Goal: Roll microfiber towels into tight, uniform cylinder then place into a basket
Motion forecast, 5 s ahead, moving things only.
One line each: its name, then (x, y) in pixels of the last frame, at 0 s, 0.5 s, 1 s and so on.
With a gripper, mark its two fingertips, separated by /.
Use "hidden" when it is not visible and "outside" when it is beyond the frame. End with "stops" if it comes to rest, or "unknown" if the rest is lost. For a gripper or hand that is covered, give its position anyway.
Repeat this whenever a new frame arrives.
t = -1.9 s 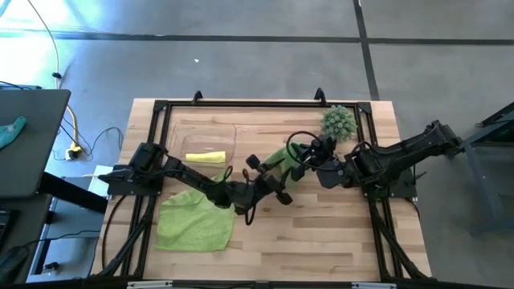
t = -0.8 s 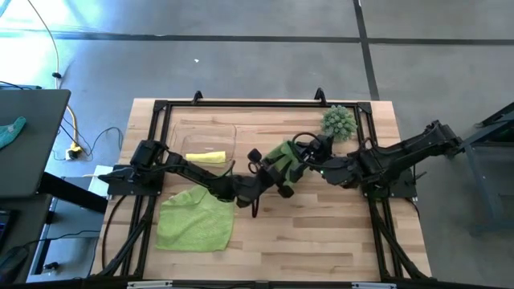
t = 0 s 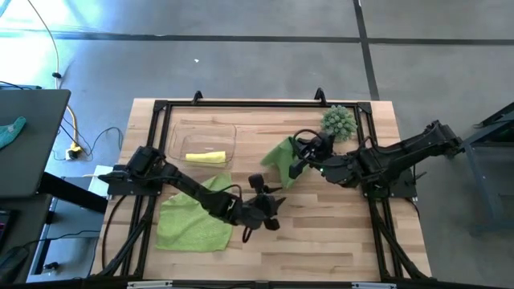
green microfiber towel: (285, 160) (284, 159) (284, 159) (284, 158) (284, 158) (284, 160) (288, 169) (289, 179) (286, 189) (284, 198) (284, 200)
robot's left gripper: (283, 186)/(286, 195) (279, 170)/(285, 180) (271, 162)/(279, 171) (273, 174)/(279, 183) (271, 168)/(278, 175) (273, 171)/(273, 171) (270, 179)/(270, 179) (261, 211)/(261, 211) (252, 232)/(252, 232) (254, 229)/(254, 229) (256, 225)/(256, 225)
robot's right gripper: (290, 138)/(290, 138) (285, 136)/(285, 136) (285, 134)/(285, 134) (285, 134)/(285, 134) (285, 134)/(285, 134) (284, 136)/(284, 136) (293, 149)/(293, 149) (313, 188)/(313, 188) (305, 216)/(305, 216) (303, 210)/(303, 210) (303, 230)/(304, 225)

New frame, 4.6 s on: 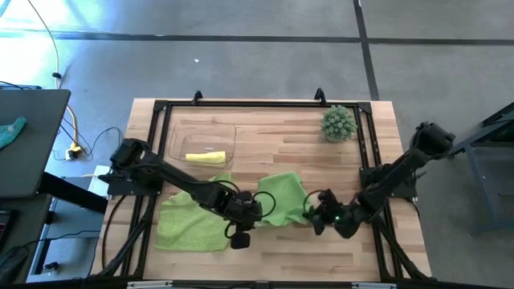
green microfiber towel: (284, 200) (284, 200) (284, 200) (284, 200) (284, 199) (284, 199) (284, 199) (283, 189) (284, 167) (284, 138) (286, 138)
robot's left gripper: (255, 227)/(255, 227) (257, 225)/(257, 225) (258, 221)/(258, 221) (256, 220)/(256, 220) (256, 220)/(256, 220) (257, 219)/(257, 219) (257, 218)/(257, 218) (254, 185)/(254, 185) (255, 126)/(255, 126) (256, 97)/(256, 97) (258, 82)/(258, 82)
robot's right gripper: (302, 215)/(302, 215) (304, 238)/(304, 232) (301, 241)/(300, 233) (292, 240)/(295, 234) (295, 229)/(299, 224) (297, 226)/(300, 222) (299, 228)/(299, 228) (307, 217)/(307, 217) (320, 159)/(320, 159) (327, 124)/(327, 124) (333, 100)/(333, 100)

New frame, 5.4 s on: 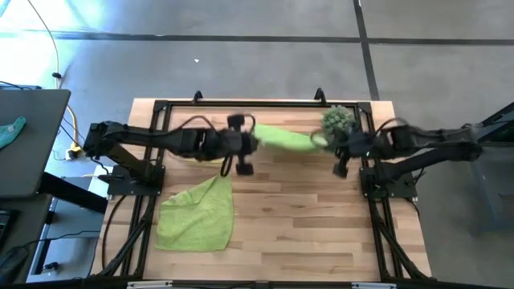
green microfiber towel: (288, 138) (281, 186) stops
robot's left gripper: (261, 141)/(261, 141) (257, 210)/(257, 210) (250, 234)/(250, 234) (254, 199)/(254, 199) (253, 181)/(253, 181) (253, 167)/(253, 167) (255, 166)/(255, 166) (255, 165)/(255, 165) (253, 161)/(253, 162) (251, 164)/(252, 172) (252, 176)/(252, 182)
robot's right gripper: (323, 148)/(323, 148) (310, 211)/(310, 211) (309, 235)/(309, 235) (305, 203)/(305, 203) (303, 183)/(303, 183) (303, 171)/(303, 171) (304, 167)/(304, 167) (304, 166)/(306, 160) (304, 171)/(306, 165) (304, 186)/(306, 181) (308, 202)/(312, 198)

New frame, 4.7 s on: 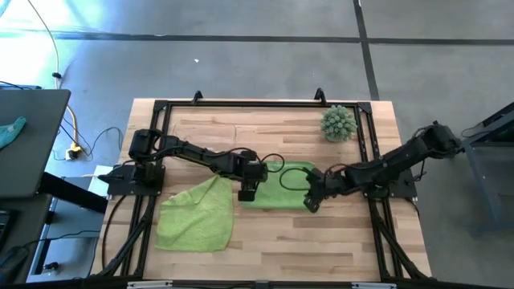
green microfiber towel: (279, 185) (281, 187) (283, 190) (283, 190) (282, 190) (282, 190) (282, 190) (282, 191) (281, 193) (280, 196) (279, 198)
robot's left gripper: (255, 174)/(255, 181) (251, 184)/(251, 190) (265, 214)/(264, 220) (251, 191)/(251, 197) (257, 212)/(257, 219) (261, 215)/(258, 221) (262, 218)/(257, 222) (261, 220)/(257, 224) (260, 224)/(260, 224) (262, 229)/(262, 229) (261, 230)/(261, 230)
robot's right gripper: (305, 196)/(308, 192) (309, 197)/(313, 193) (305, 177)/(309, 173) (296, 200)/(300, 196) (299, 188)/(302, 183) (309, 218)/(308, 211) (310, 223)/(308, 217) (307, 223)/(305, 217) (307, 224)/(307, 223) stops

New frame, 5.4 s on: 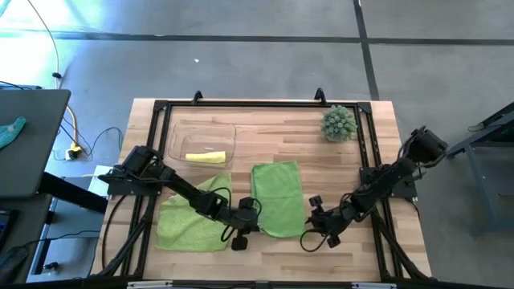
robot's left gripper: (260, 231)/(260, 231) (259, 232)/(259, 232) (258, 234)/(258, 234) (261, 228)/(261, 228) (257, 219)/(257, 219) (256, 214)/(256, 214) (255, 213)/(255, 213) (255, 213)/(255, 213) (254, 213)/(255, 216) (260, 218)/(259, 227) (261, 215)/(259, 223)
robot's right gripper: (308, 231)/(305, 224) (302, 238)/(299, 232) (301, 237)/(301, 236) (301, 233)/(301, 233) (299, 227)/(299, 227) (299, 221)/(300, 220) (298, 227)/(298, 222) (292, 227)/(292, 220) (297, 225)/(297, 216) stops

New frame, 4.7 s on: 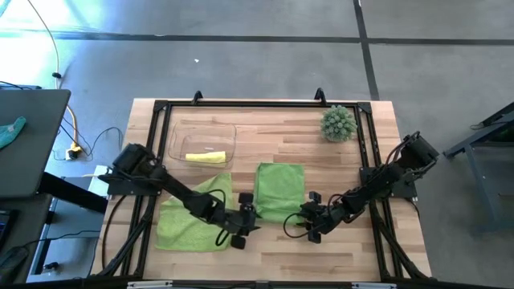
robot's left gripper: (262, 220)/(261, 228) (260, 211)/(259, 219) (256, 216)/(256, 221) (256, 217)/(256, 220) (255, 228)/(255, 232) (259, 224)/(259, 226) (251, 211)/(251, 213) (252, 231)/(252, 235) (261, 223)/(258, 233) (259, 216)/(258, 225) (256, 227)/(256, 228)
robot's right gripper: (297, 224)/(297, 216) (297, 224)/(297, 216) (299, 229)/(298, 220) (297, 228)/(297, 219) (299, 226)/(299, 224) (297, 229)/(297, 229) stops

